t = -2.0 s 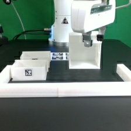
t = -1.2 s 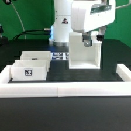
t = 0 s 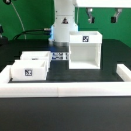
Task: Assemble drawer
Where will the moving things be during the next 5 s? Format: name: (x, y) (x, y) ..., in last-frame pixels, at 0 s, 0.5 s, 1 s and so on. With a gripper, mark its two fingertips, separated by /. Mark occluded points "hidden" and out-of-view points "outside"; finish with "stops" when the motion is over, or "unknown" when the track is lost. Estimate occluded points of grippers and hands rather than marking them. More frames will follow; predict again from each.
white drawer housing box: (85, 50) (85, 50) (85, 50) (85, 50) (85, 50) (85, 50) (87, 51) (89, 54) (93, 58) (96, 60) (96, 60)
gripper: (94, 23)/(112, 23) (89, 27)/(108, 26) (90, 28)/(109, 27) (92, 34)/(109, 33) (91, 38)/(107, 37) (98, 37)/(100, 37) (99, 37)/(100, 37) (102, 40)/(103, 40) (110, 44)/(111, 44) stops

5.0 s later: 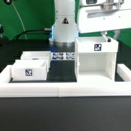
white drawer housing box: (96, 60) (97, 61) (97, 61) (95, 60) (93, 58) (93, 57) (96, 57) (100, 56) (106, 58) (109, 61) (113, 63)
gripper: (110, 44)/(111, 44) (111, 45)/(112, 45) (111, 45)/(112, 45) (112, 44)/(113, 44) (113, 44)/(114, 44) (111, 45)/(112, 44) (113, 44)/(114, 44) (113, 47)/(114, 47) (115, 47)/(115, 47) (121, 50)/(121, 50) (125, 53)/(126, 53)

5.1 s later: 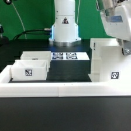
gripper: (126, 53)/(127, 54) (128, 54)/(129, 54) (126, 53)/outside (124, 52)/outside (119, 35)/outside (115, 35)/outside (106, 36)/(130, 32) (101, 35)/(125, 32) (66, 37)/(90, 34) (65, 37)/(89, 35) (48, 46)/(70, 45)

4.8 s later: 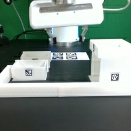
white drawer tray with knob: (30, 70) (30, 70) (30, 70) (30, 70) (30, 70) (30, 70) (30, 70) (31, 70) (33, 69) (35, 68) (38, 70)
gripper: (57, 42)/(79, 41) (36, 53)/(58, 53) (36, 54)/(57, 53) (35, 62)/(56, 60) (37, 68)/(56, 67) (38, 70)/(57, 69) (42, 70)/(53, 70) (47, 70)/(48, 70) (47, 70)/(48, 69) (47, 66)/(49, 66) (46, 67)/(47, 67)

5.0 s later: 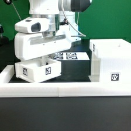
white drawer tray with knob: (38, 70) (45, 70) (49, 70) (51, 71) (56, 72) (61, 72) (71, 73) (75, 74) (77, 74) (79, 74) (81, 75)
gripper: (46, 67)/(47, 67) (47, 68)/(48, 68) (47, 68)/(47, 67) (47, 68)/(47, 67) (55, 68)/(55, 68) (56, 69)/(56, 69) (67, 70)/(67, 70) (66, 71)/(66, 70) (68, 71)/(67, 71) (69, 71)/(69, 71) (71, 72)/(71, 71)

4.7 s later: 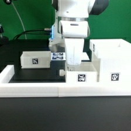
white drawer tray with knob: (80, 74) (81, 75) (82, 75) (82, 75) (83, 75) stops
gripper: (71, 72)/(71, 71) (71, 72)/(71, 71) (72, 73)/(72, 72) (73, 73)/(72, 72) (75, 72)/(75, 72) (75, 72)/(75, 72) (76, 73)/(76, 72) (75, 73)/(75, 72) (74, 73)/(74, 72) stops

